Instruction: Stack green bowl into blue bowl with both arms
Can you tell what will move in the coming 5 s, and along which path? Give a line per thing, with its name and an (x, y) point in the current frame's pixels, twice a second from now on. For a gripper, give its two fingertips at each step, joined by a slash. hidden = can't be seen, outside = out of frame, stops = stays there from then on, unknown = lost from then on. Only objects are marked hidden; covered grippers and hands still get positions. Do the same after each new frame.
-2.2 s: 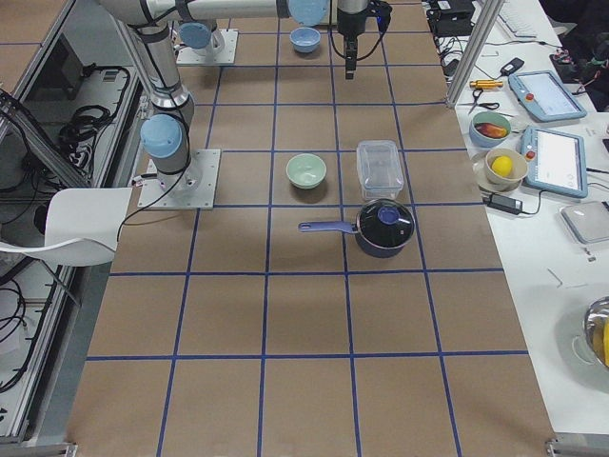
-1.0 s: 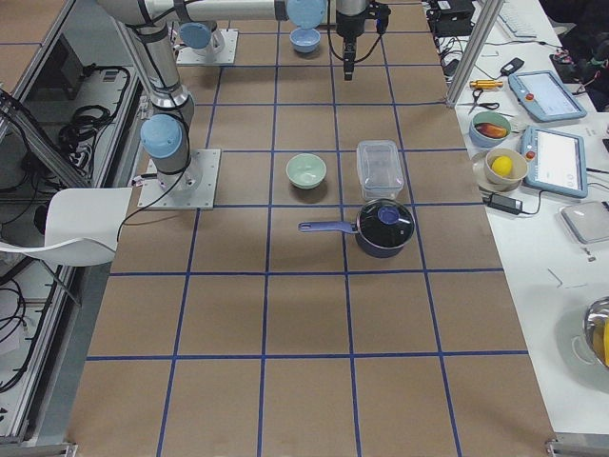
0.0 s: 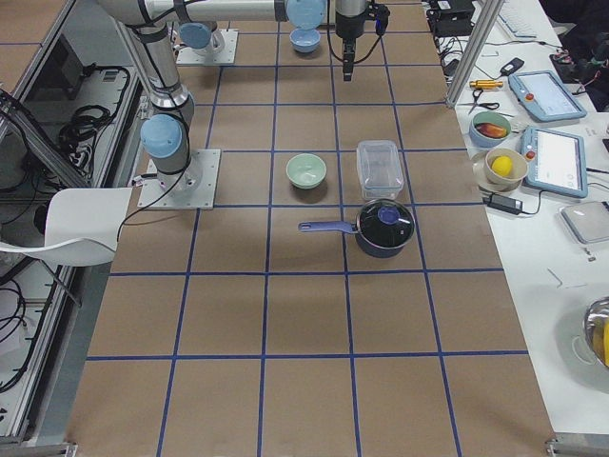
blue bowl: (304, 40) (304, 40) (304, 40) (304, 40) (304, 40) (304, 40) (308, 41) (312, 42) (316, 43) (327, 56) (331, 76)
robot's left gripper: outside outside outside outside/(315, 2) (306, 11)/(309, 21) (301, 25)/(304, 35) (302, 30)/(304, 37) (303, 33)/(304, 36) (309, 36)/(309, 36) (321, 49)/(321, 49) (322, 73)/(322, 73)

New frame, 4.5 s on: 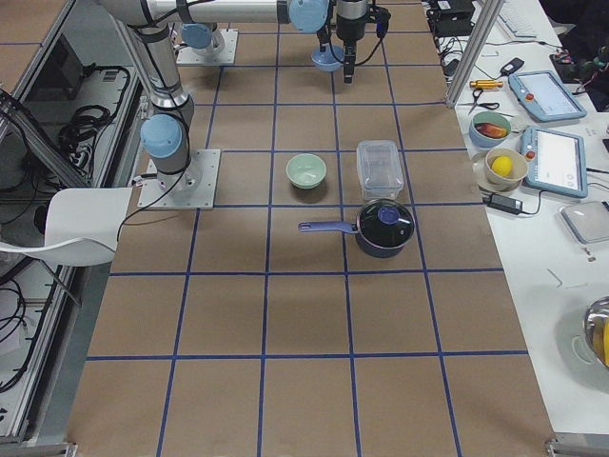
blue bowl: (328, 58) (331, 78) (333, 93) stops
green bowl: (305, 171) (305, 171) (305, 171) (305, 171) (305, 171) (305, 171) (307, 169) (319, 149) (331, 130) (341, 111) (340, 97)
robot's left gripper: (321, 51)/(322, 51) (323, 74)/(323, 75) (325, 86)/(326, 86) (334, 61)/(340, 67) (326, 14)/(328, 25) outside outside outside stops
robot's right gripper: (349, 63)/(348, 82) (349, 63)/(348, 82) (351, 68)/(352, 86) (349, 88)/(352, 105) (316, 132)/(318, 150) (293, 156)/(296, 173) (296, 159)/(298, 170) (301, 161)/(301, 162) (319, 134)/(319, 135) (341, 98)/(341, 98) (348, 72)/(348, 73)

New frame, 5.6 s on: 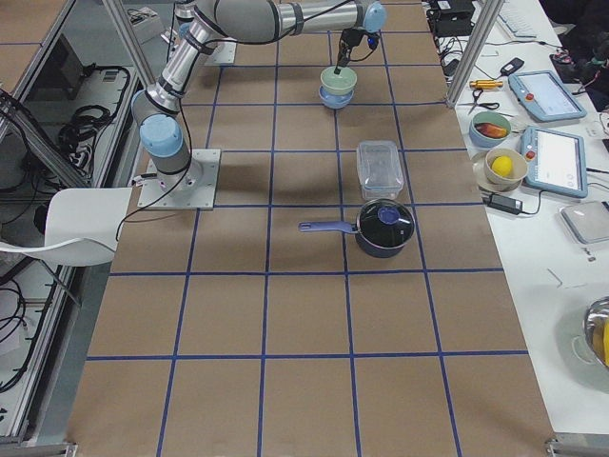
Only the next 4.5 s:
robot's right gripper: (336, 74)/(336, 74) (335, 77)/(335, 78) (335, 74)/(336, 80) (341, 50)/(342, 61) (338, 27)/(340, 39) (322, 41)/(324, 56) (316, 61)/(319, 78) (323, 57)/(329, 75) stops

